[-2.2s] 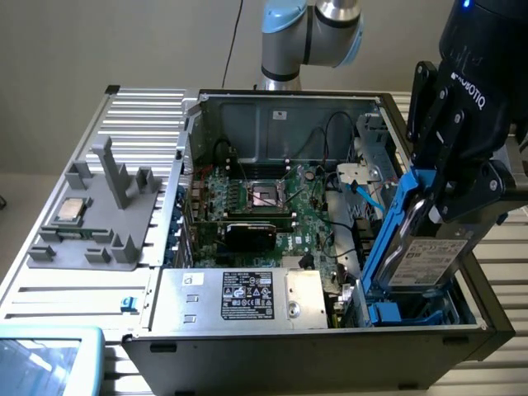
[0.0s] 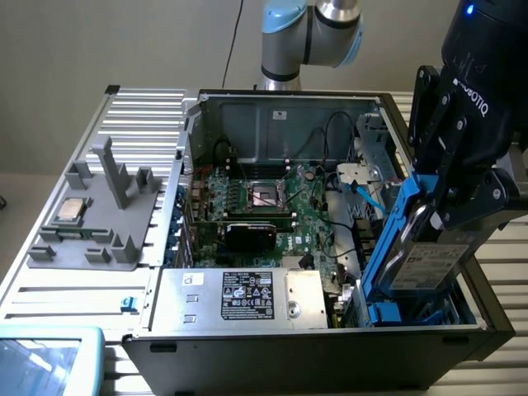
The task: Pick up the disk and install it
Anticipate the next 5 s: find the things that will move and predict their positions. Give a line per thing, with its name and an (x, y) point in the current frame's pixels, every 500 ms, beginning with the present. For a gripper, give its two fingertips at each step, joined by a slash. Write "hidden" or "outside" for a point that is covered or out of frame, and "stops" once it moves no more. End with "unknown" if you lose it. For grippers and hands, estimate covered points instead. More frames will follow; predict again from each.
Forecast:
hard disk in blue caddy: (431, 239) (431, 241) (430, 243) (429, 244) (427, 249) (423, 255) (419, 261) (416, 264) (414, 265) stops
black Robotiq gripper: (418, 236)/(410, 210) (418, 238)/(409, 212) (417, 240)/(409, 214) (416, 242)/(408, 216) (413, 247)/(405, 221) (409, 253)/(401, 228) (404, 260)/(397, 235) (400, 263)/(393, 238) (398, 264)/(390, 239) stops

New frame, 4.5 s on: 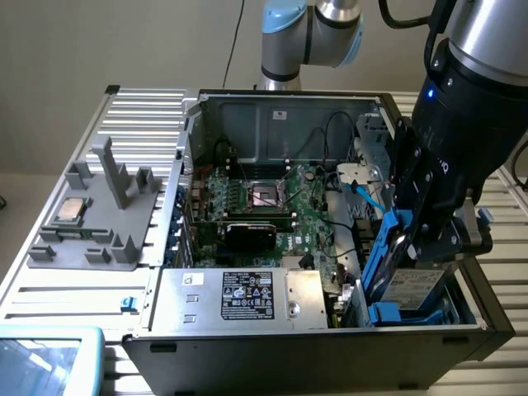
hard disk in blue caddy: (413, 266) (413, 268) (412, 270) (410, 274) (408, 279) (405, 283) (403, 286) (399, 296) (394, 308) (391, 314) (391, 314)
black Robotiq gripper: (396, 265)/(389, 240) (395, 266)/(388, 241) (394, 268)/(387, 244) (392, 273)/(385, 248) (389, 277)/(382, 253) (387, 281)/(380, 257) (384, 285)/(379, 261) (387, 290)/(377, 259) (387, 289)/(377, 254) (388, 288)/(377, 251) (389, 287)/(378, 250)

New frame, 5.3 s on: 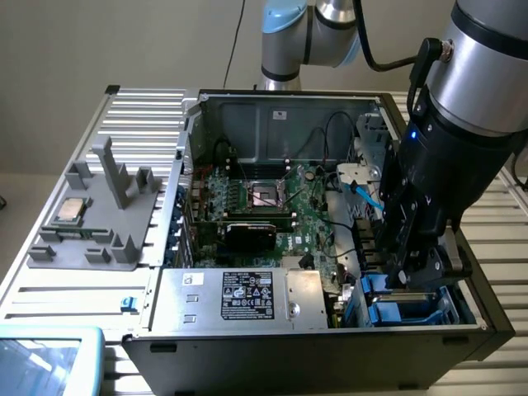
black Robotiq gripper: (389, 285)/(378, 248) (389, 285)/(378, 248) (389, 285)/(378, 248) (389, 285)/(378, 248) (389, 285)/(379, 247) (390, 284)/(379, 247) (392, 282)/(380, 244) (397, 272)/(385, 232) (402, 262)/(391, 220) (405, 259)/(393, 216) (409, 257)/(396, 215)

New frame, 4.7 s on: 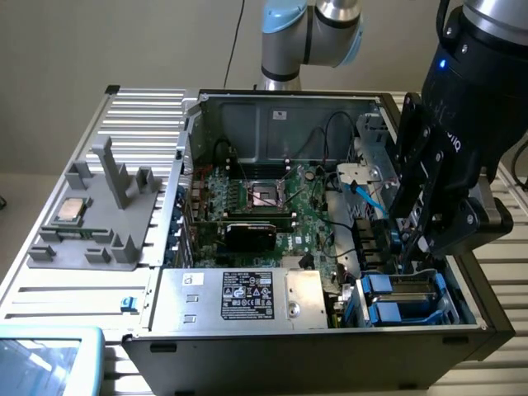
black Robotiq gripper: (406, 257)/(394, 215) (412, 257)/(398, 215) (417, 257)/(403, 215) (412, 253)/(399, 211) (411, 251)/(398, 208) (414, 248)/(401, 205) (421, 243)/(409, 201) (425, 242)/(412, 201) (426, 242)/(414, 200) (434, 242)/(422, 200) (444, 242)/(431, 200)

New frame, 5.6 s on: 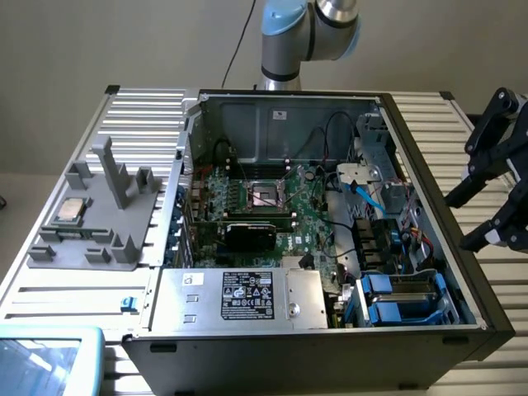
black Robotiq gripper: (463, 245)/(448, 203) (462, 249)/(447, 208) (460, 253)/(446, 212) (457, 256)/(444, 215) (454, 258)/(442, 217) (449, 258)/(440, 217) (444, 258)/(438, 217) (439, 258)/(437, 218) (435, 257)/(435, 218) (427, 262)/(432, 220) (422, 265)/(429, 221)

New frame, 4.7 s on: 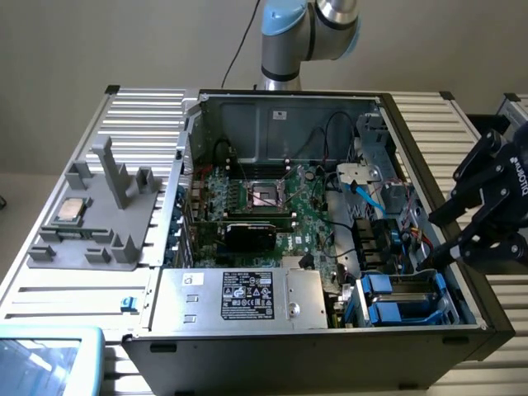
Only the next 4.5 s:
black Robotiq gripper: (423, 264)/(431, 220) (421, 265)/(428, 222) (420, 265)/(425, 224) (419, 261)/(424, 227) (419, 256)/(423, 231) (419, 252)/(423, 234) stops

